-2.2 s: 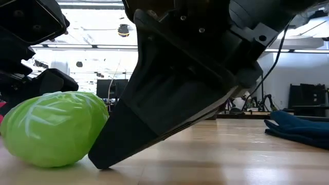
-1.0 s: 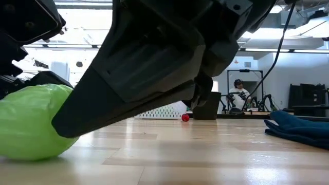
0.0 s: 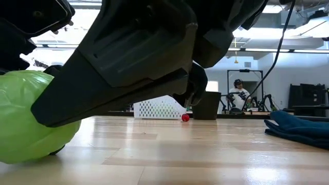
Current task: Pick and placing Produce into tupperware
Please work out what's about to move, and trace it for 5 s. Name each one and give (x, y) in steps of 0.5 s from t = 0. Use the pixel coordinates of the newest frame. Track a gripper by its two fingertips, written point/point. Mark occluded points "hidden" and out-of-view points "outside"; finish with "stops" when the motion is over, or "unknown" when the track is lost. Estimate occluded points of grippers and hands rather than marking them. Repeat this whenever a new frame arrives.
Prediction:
green toy cabbage: (30, 117) (54, 117) (78, 116) (103, 116) (145, 48) (147, 12) (141, 40) (147, 65) (156, 99) (160, 109) (160, 109)
robot's left gripper: (66, 154)/outside (82, 144)/(13, 144) (79, 146)/(10, 149) (125, 140)/(105, 142) (164, 68)/(158, 56) (156, 22)/(156, 11) (147, 45)/(150, 39) (152, 74)/(157, 68) (155, 83)/(161, 77) (163, 78)/(167, 67) (171, 82)/(176, 72)
robot's right gripper: (53, 111)/(53, 111) (50, 105)/(50, 105) (75, 121)/(75, 121) (127, 122)/(129, 123) (150, 87)/(152, 88) outside outside outside/(242, 2) (235, 7)/(236, 9) (227, 36)/(228, 36) (228, 34)/(230, 35)

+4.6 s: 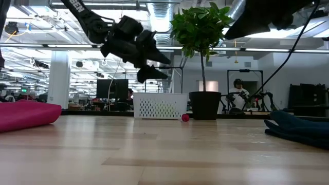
robot's left gripper: (167, 76)/(169, 64) (163, 87)/(171, 82) (165, 100)/(178, 96) (170, 109)/(183, 112) (175, 114)/(189, 113) (173, 120)/(187, 119) (177, 119)/(185, 119) (178, 121)/(184, 121) (182, 130)/(188, 129) (185, 130)/(186, 130) (186, 124)/(186, 124)
robot's right gripper: (225, 37)/(228, 37) (230, 33)/(231, 34) (229, 30)/(231, 31) (229, 30)/(231, 31) (230, 30)/(231, 31) (229, 29)/(231, 30) (229, 29)/(231, 30) (229, 29)/(231, 30) (229, 29)/(230, 30) (230, 31)/(231, 32) (233, 31)/(234, 33)

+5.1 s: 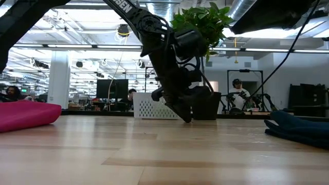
small red fruit: hidden (187, 118) (187, 118) (187, 118) (187, 118) (187, 118) (187, 118) (187, 118) (186, 117) (184, 114) (181, 111)
robot's left gripper: (188, 123)/(188, 123) (188, 113)/(191, 114) (172, 110)/(175, 107) (200, 39)/(195, 22) outside (105, 1)/outside (95, 36)/(84, 28) (90, 39)/(77, 30) (90, 40)/(77, 31) (89, 39)/(75, 30) (91, 41)/(78, 32)
robot's right gripper: (234, 30)/(234, 32) (234, 31)/(235, 33) (241, 25)/(241, 27) (250, 30)/(249, 33) (191, 42)/(193, 45) (160, 81)/(162, 83) (184, 101)/(187, 102) (188, 112)/(202, 116) (183, 121)/(196, 123) (188, 125)/(192, 125) (186, 114)/(186, 114)

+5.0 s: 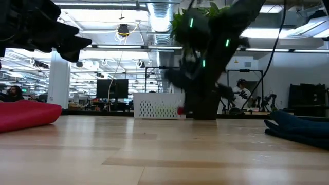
small red fruit: (181, 111) (150, 65) (134, 39) (127, 26) (123, 22) (117, 3) (119, 8) hidden hidden hidden hidden
robot's left gripper: (91, 41)/(78, 32) (94, 53)/(87, 43) (95, 49)/(86, 36) (106, 40)/(100, 27) (112, 51)/(110, 38) (115, 31)/(109, 16) (115, 27)/(108, 11) (116, 31)/(109, 15) (128, 35)/(122, 19) (127, 31)/(121, 16) (125, 26)/(124, 22)
robot's right gripper: (186, 114)/(186, 114) (156, 70)/(156, 70) (137, 41)/(137, 41) (130, 28)/(130, 29) (127, 26)/(127, 26) (120, 1)/(120, 1) (121, 16)/(121, 16) (115, 20)/(115, 20) (116, 20)/(116, 20) (118, 27)/(118, 27) (119, 31)/(119, 32)

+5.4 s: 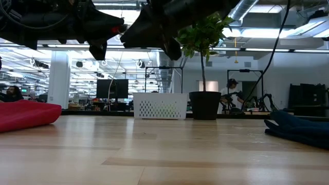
small red fruit: (117, 30) (136, 50) (151, 80) hidden hidden hidden hidden hidden hidden hidden hidden
robot's left gripper: (126, 27)/(125, 23) (140, 49)/(141, 46) (154, 79)/(155, 78) (162, 85)/(167, 77) (144, 15)/(140, 3) (97, 1)/outside (79, 12)/outside (53, 2)/outside (61, 11)/outside (72, 23)/(47, 12) (90, 49)/(82, 41)
robot's right gripper: (123, 40)/(126, 45) (135, 46)/(143, 58) (148, 47)/(156, 56) (152, 54)/(159, 59) outside (219, 8)/(216, 18) (246, 32)/(243, 39) (267, 31)/(259, 37) (272, 33)/(265, 37) (260, 42)/(255, 46) (256, 61)/(251, 64)

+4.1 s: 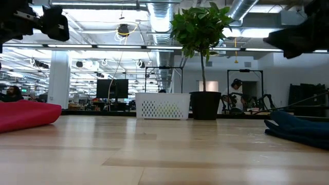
robot's left gripper: (60, 8)/outside (77, 28)/(55, 18) (89, 46)/(78, 36) (91, 52)/(84, 44) stops
robot's right gripper: (269, 34)/(263, 38) (259, 44)/(254, 49) (257, 66)/(252, 69) (259, 69)/(253, 72) stops

